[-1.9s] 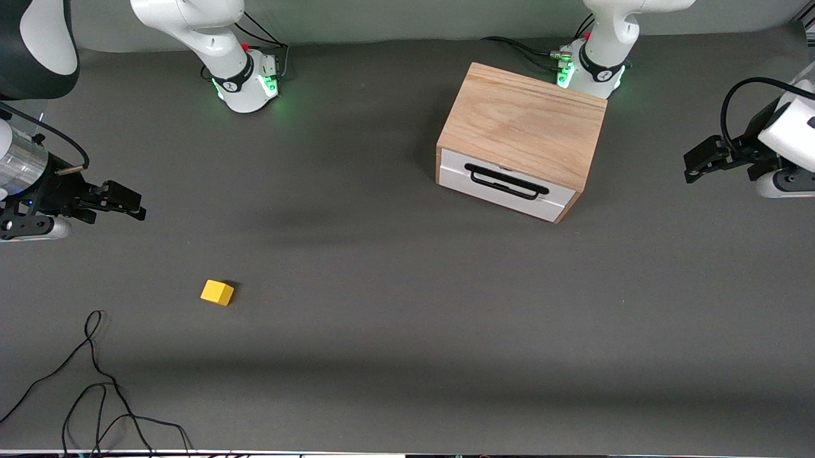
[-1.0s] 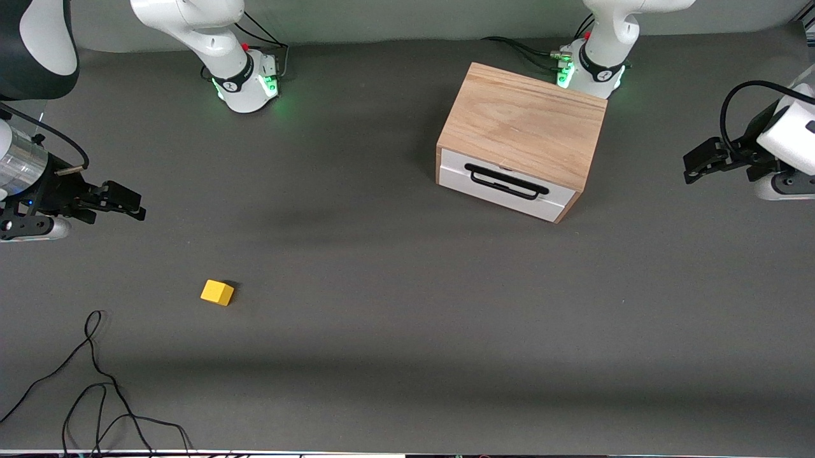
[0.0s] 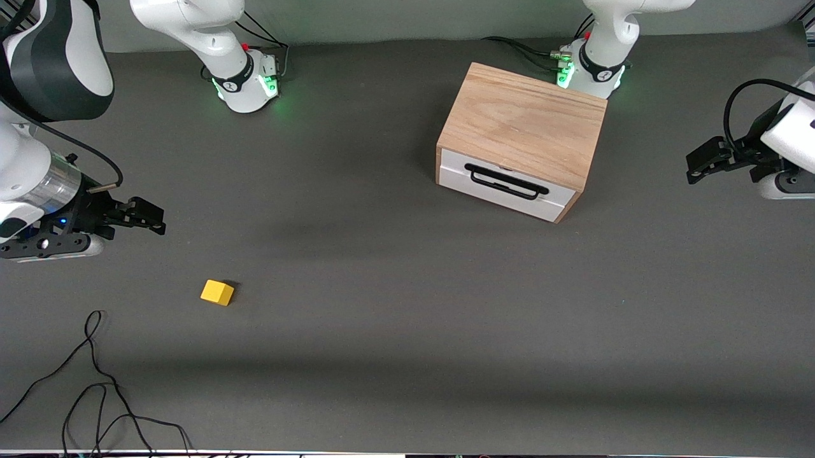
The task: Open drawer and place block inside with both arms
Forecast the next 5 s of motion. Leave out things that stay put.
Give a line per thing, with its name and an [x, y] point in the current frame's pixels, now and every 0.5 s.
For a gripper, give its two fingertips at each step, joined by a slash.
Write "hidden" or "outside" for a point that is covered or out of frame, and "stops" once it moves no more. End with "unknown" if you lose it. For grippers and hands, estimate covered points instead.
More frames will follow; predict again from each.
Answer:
robot's left gripper: [692, 179]/[751, 177] [693, 179]/[752, 177] [693, 180]/[752, 178] [693, 180]/[752, 178] [695, 182]/[755, 179] [694, 186]/[753, 184] [674, 223]/[729, 222] [617, 248]/[659, 228] [559, 240]/[589, 207] [533, 240]/[550, 203] [512, 235]/[525, 199]
robot's right gripper: [115, 235]/[162, 230] [127, 236]/[172, 232] [106, 236]/[154, 231] [121, 250]/[168, 245] stops

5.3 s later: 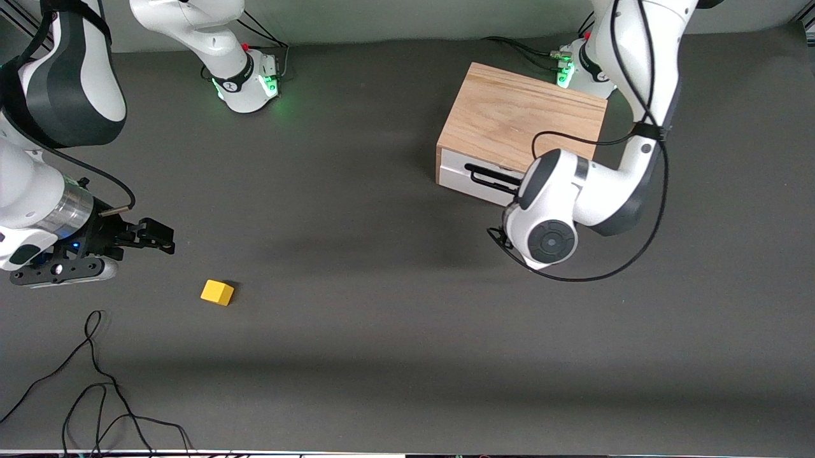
white-fronted drawer with black handle: [507, 181] [507, 181] [507, 181] [506, 183] [505, 186] [504, 188] [502, 191] [499, 198] stops
robot's left gripper: [503, 226]/[517, 192] [501, 215]/[515, 182] [495, 212]/[508, 183] [496, 210]/[505, 189] [489, 220]/[498, 201] [486, 223]/[495, 203] [484, 226]/[493, 207] [477, 244]/[486, 224] [471, 254]/[480, 235] [479, 255]/[493, 225] [534, 218]/[564, 180]

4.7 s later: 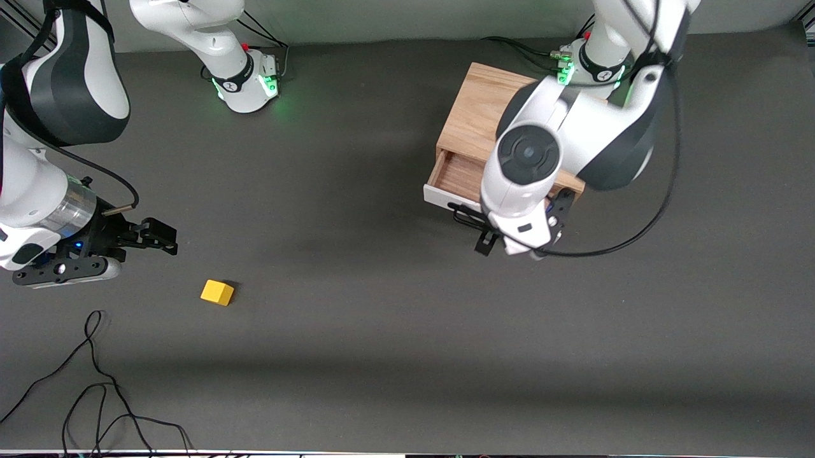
yellow block: [218, 293] [218, 293] [218, 293] [218, 293] [218, 293] [218, 293] [218, 295] [228, 289] [348, 230] [444, 178] [476, 169]
robot's left gripper: [487, 241]/[506, 203] [573, 208]/[615, 177] [626, 212]/[685, 206] [662, 215]/[722, 217] [677, 216]/[736, 219] [674, 219]/[731, 218] [669, 204]/[725, 204] [678, 194]/[734, 194] stops
robot's right gripper: [127, 257]/[174, 250] [146, 279]/[190, 274] [176, 294]/[214, 292] [173, 280]/[206, 285] [188, 283]/[219, 289] [204, 288]/[234, 293] [210, 292]/[228, 296] [219, 286]/[239, 290] [332, 230]/[355, 236] [447, 169]/[471, 174] [464, 170]/[486, 175]

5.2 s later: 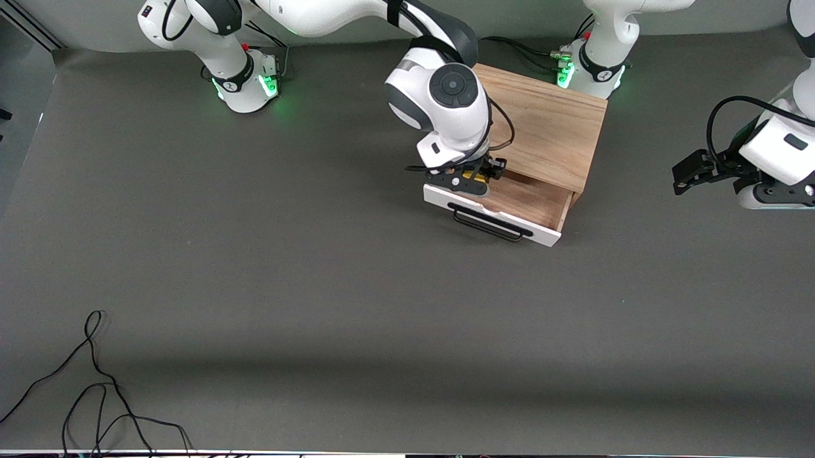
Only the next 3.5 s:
robot's right gripper: [465, 174]/[486, 179] [466, 180]/[486, 185] [464, 182]/[488, 188] [464, 178]/[501, 186] [417, 190]/[460, 200] [266, 241]/[308, 253] [110, 233]/[148, 244] [100, 220]/[145, 229]

